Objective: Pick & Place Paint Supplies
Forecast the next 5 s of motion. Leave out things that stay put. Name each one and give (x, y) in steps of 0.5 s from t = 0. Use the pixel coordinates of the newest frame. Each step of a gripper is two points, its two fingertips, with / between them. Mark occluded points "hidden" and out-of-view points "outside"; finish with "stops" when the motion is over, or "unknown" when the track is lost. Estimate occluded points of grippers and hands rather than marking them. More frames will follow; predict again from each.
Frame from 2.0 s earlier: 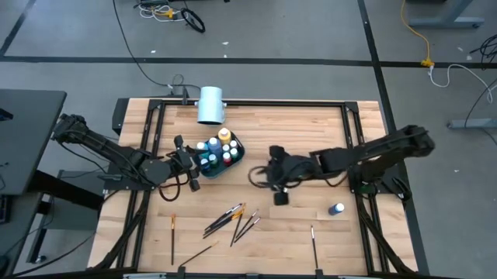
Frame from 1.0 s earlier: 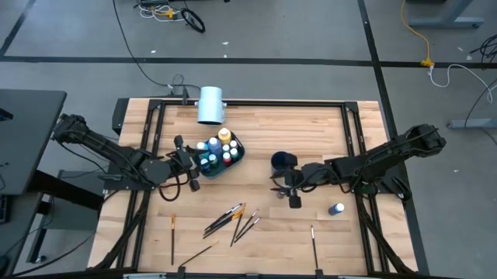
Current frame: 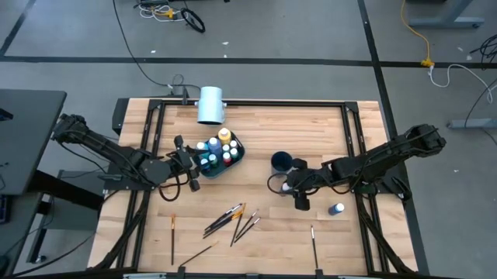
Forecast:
dark paint bottle with white cap: (283, 191) (273, 189) (252, 164) (222, 165) (223, 163) (221, 161) stops
robot's right gripper: (284, 192)/(284, 183) (273, 193)/(272, 184) (251, 168)/(253, 159) (221, 168)/(224, 161) (224, 167)/(227, 160) (222, 166)/(225, 155) (236, 174)/(238, 163) (280, 199)/(277, 188) (313, 217)/(305, 209) (331, 223)/(321, 216) (337, 225)/(326, 219)

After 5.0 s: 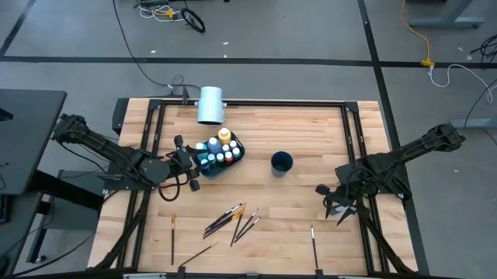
blue paint bottle with white cap: (336, 209) (336, 209) (336, 209) (336, 209) (336, 209) (336, 209) (334, 209) (321, 199) (308, 184) (266, 176) (218, 170)
robot's left gripper: (210, 150)/(214, 160) (210, 150)/(214, 160) (210, 150)/(214, 160) (210, 150)/(214, 160) (210, 150)/(214, 160) (211, 150)/(214, 159) (211, 149)/(215, 159) (211, 149)/(215, 159) (211, 149)/(215, 159) (211, 148)/(215, 158) (203, 132)/(208, 142)
robot's right gripper: (337, 225)/(326, 219) (338, 228)/(327, 222) (332, 225)/(322, 218) (326, 222)/(317, 214) (326, 221)/(318, 214) (329, 223)/(321, 216) (323, 218)/(317, 210) (312, 207)/(309, 202) (302, 174)/(302, 168) (252, 175)/(253, 168) (205, 175)/(205, 169)

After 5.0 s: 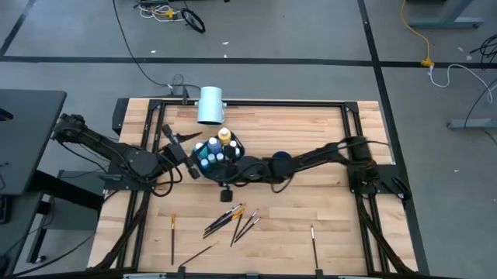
robot's right gripper: (205, 175)/(205, 169) (203, 165)/(204, 160) (202, 168)/(203, 155) (214, 165)/(215, 151) (254, 182)/(253, 168) (277, 196)/(279, 182) (288, 213)/(289, 200) (324, 237)/(321, 225) (316, 231)/(310, 219) (304, 237)/(297, 225) (307, 235)/(297, 224)

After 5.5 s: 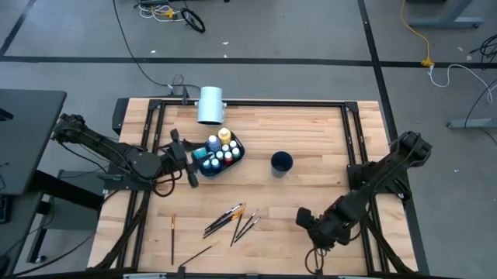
thin black paintbrush with silver ferrule: (315, 246) (315, 246) (315, 246) (294, 230) (259, 204) (245, 190) (245, 190) (245, 190) (245, 190) (247, 190) (250, 189)
robot's left gripper: (209, 143)/(214, 153) (213, 151)/(216, 161) (217, 156)/(220, 166) (224, 164)/(227, 173) (228, 165)/(230, 175) (230, 168)/(231, 179) (230, 177)/(231, 188) stops
robot's right gripper: (321, 236)/(309, 231) (318, 230)/(307, 229) (313, 229)/(313, 229) (304, 216)/(304, 216) (288, 182)/(288, 182) (277, 195)/(277, 194) (268, 215)/(268, 215) (258, 223)/(256, 216) (256, 219)/(254, 213) (257, 219)/(257, 219) (258, 216)/(258, 216)

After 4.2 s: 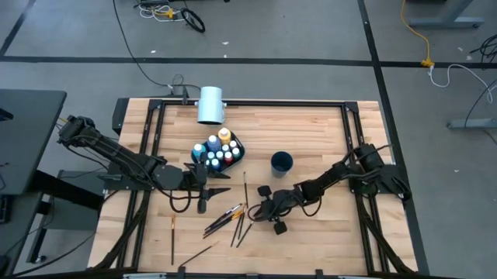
small black paintbrush: (246, 232) (244, 228) (252, 207) (276, 168) (292, 159) (288, 163) hidden hidden hidden (281, 165) (281, 165)
small black paintbrush: (241, 222) (241, 223) (242, 227) (244, 233) (248, 239) (251, 245) stops
robot's left gripper: (231, 178)/(231, 188) (231, 177)/(231, 188) (231, 177)/(231, 188) (231, 173)/(231, 183) (229, 160)/(232, 171) (229, 160)/(232, 170) (231, 163)/(233, 174) stops
robot's right gripper: (257, 219)/(256, 216) (258, 224)/(258, 224) (266, 201)/(265, 201) (296, 160)/(296, 160) (310, 153)/(310, 153) (305, 156)/(305, 156) (294, 160)/(292, 159) (285, 160)/(284, 157) (272, 186)/(270, 182) (275, 222)/(273, 218) (272, 230)/(269, 224)

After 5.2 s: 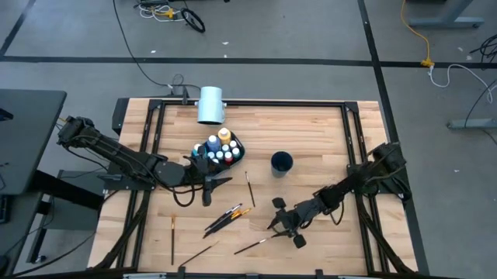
small black paintbrush: (252, 246) (252, 246) (252, 246) (250, 244) (248, 238) (257, 215) (268, 191) (274, 169) (280, 157) (286, 159) (287, 163)
robot's right gripper: (271, 237)/(268, 229) (267, 236)/(264, 228) (266, 241)/(263, 233) (265, 238)/(265, 236) (262, 233)/(262, 233) (273, 208)/(273, 208) (287, 182)/(287, 182) (292, 162)/(292, 162) (295, 152)/(295, 152) (307, 149)/(307, 149) (303, 155)/(303, 155)

